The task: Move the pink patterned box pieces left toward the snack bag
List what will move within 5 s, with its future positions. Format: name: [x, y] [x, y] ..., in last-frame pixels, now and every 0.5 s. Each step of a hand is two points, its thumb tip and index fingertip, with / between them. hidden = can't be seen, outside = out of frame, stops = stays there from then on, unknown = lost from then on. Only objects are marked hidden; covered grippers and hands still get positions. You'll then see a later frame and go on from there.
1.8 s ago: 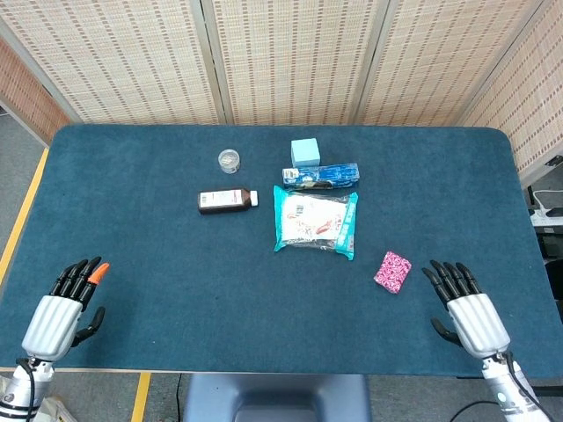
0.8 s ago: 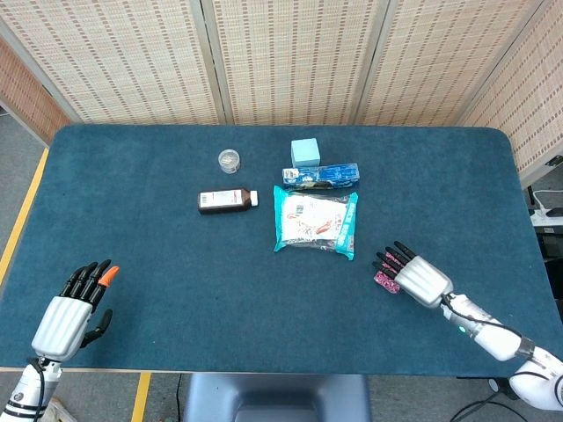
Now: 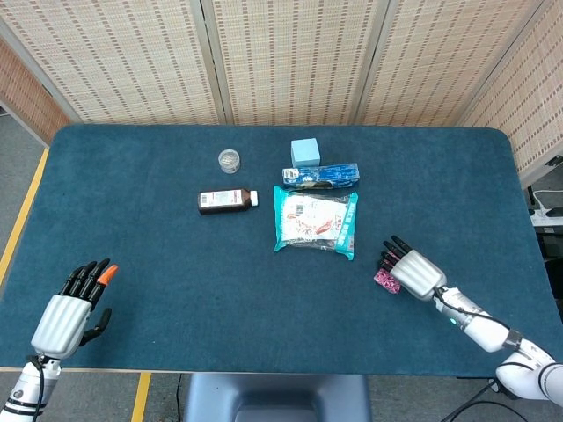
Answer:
pink patterned card stack: [392, 272] [394, 273] [394, 273] [394, 273] [394, 273] [393, 272] [390, 275] [376, 289] [359, 308] stops
right robot hand: [396, 283]/[380, 264] [397, 283]/[381, 264] [398, 283]/[382, 263] [398, 283]/[382, 262] [398, 282]/[381, 260] [398, 281]/[381, 258] [394, 283]/[376, 261] [380, 297]/[361, 279] [364, 311]/[346, 294] [373, 295]/[355, 267] [402, 279]/[384, 253]

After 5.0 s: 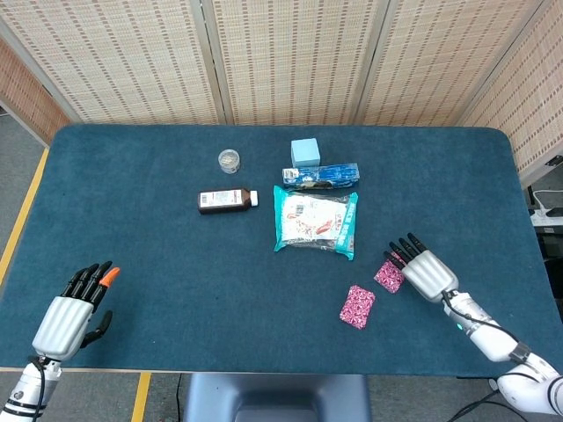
pink patterned card stack: [393, 272] [393, 272] [393, 272] [393, 272] [393, 272] [393, 272] [393, 272] [389, 272] [368, 276] [325, 289] [320, 290]
right robot hand: [402, 279]/[384, 253] [395, 281]/[376, 258] [394, 281]/[377, 262] [394, 281]/[379, 263] [394, 281]/[380, 263] [394, 281]/[381, 263] [394, 281]/[380, 262] [391, 281]/[375, 261] [372, 286]/[354, 266] [328, 300]/[310, 281] [323, 296]/[303, 271]

